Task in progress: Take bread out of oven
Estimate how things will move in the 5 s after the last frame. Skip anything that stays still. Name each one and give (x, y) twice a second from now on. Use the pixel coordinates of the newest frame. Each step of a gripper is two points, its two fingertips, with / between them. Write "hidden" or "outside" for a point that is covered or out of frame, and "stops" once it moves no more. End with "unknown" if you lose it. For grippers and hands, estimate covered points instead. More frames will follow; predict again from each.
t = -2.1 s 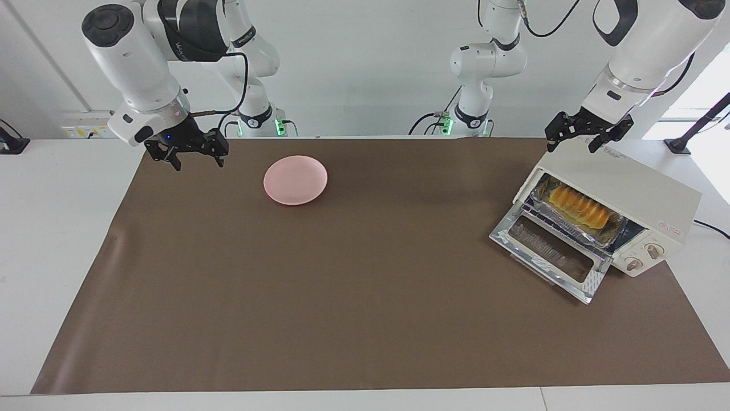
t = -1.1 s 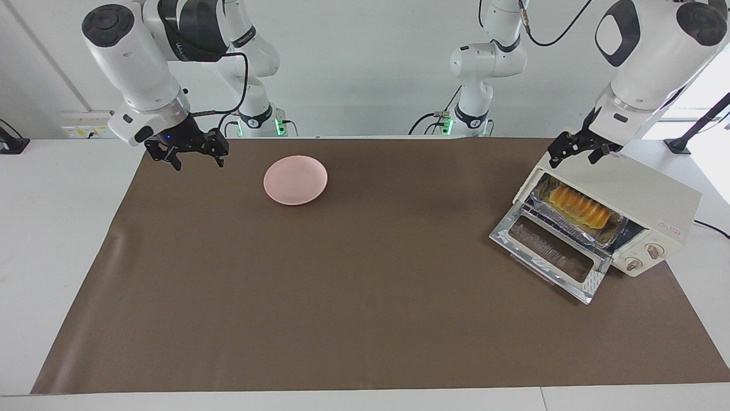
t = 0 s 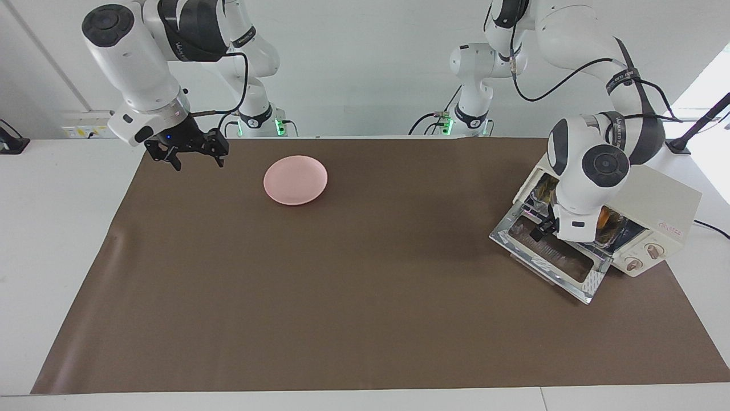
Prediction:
yellow bread loaf: (579, 207) (579, 207) (579, 210) (572, 233) (537, 250) (410, 243) (382, 233) (367, 227) stops
foil tray: (577, 210) (577, 210) (577, 213) (570, 229) (535, 245) (409, 237) (378, 227) (360, 221) stops
robot's left gripper: (541, 237)/(567, 217) (535, 233)/(560, 213) (540, 235)/(557, 221) (550, 241)/(550, 241) (454, 254)/(455, 254) (366, 229)/(366, 229) (342, 217)/(342, 217) (329, 212)/(349, 214) (390, 215)/(422, 210) (513, 203)/(545, 194) (543, 162)/(576, 159)
robot's right gripper: (181, 167)/(220, 164) (181, 167)/(220, 164) (181, 167)/(220, 164) (181, 167)/(220, 164) (181, 167)/(220, 164) (181, 167)/(220, 164) (181, 167)/(220, 164) (181, 167)/(220, 164) (181, 167)/(220, 164) (178, 168)/(217, 165) (281, 199)/(317, 198)

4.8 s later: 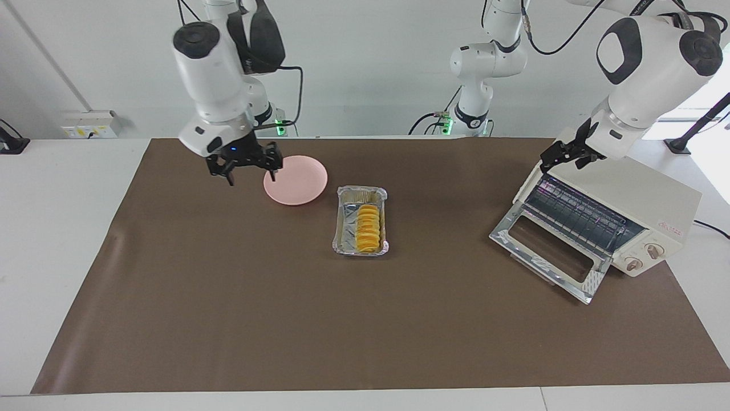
yellow bread loaf: (367, 227) (367, 227) (367, 227) (367, 227) (374, 228) (323, 241) (292, 247) stops
foil tray: (360, 221) (360, 221) (360, 221) (360, 221) (368, 223) (315, 234) (283, 240) stops
robot's right gripper: (234, 182)/(272, 179) (311, 217)/(342, 216) (321, 217)/(348, 217) (339, 219)/(351, 220) (335, 226)/(335, 226) (272, 242)/(272, 242) (264, 239)/(265, 239) (252, 240)/(273, 236) (269, 241)/(299, 237) (270, 248)/(299, 246) (281, 248)/(300, 247)

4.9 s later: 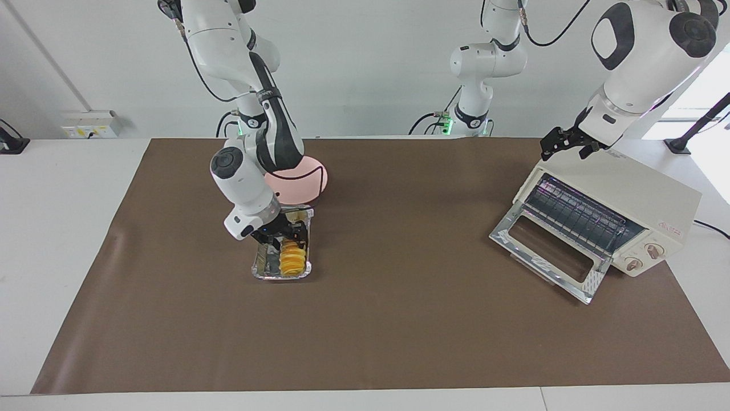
yellow bread loaf: (293, 249) (291, 248) (284, 213) (289, 195) (294, 177) stops
robot's right gripper: (279, 248)/(301, 246) (286, 246)/(291, 246) (280, 199)/(284, 199) (288, 168)/(291, 168) (292, 175)/(295, 175) (292, 179)/(298, 178) (283, 178)/(310, 174) (243, 169)/(278, 165) (199, 160)/(240, 158) (183, 157)/(224, 156) (174, 158)/(214, 159)

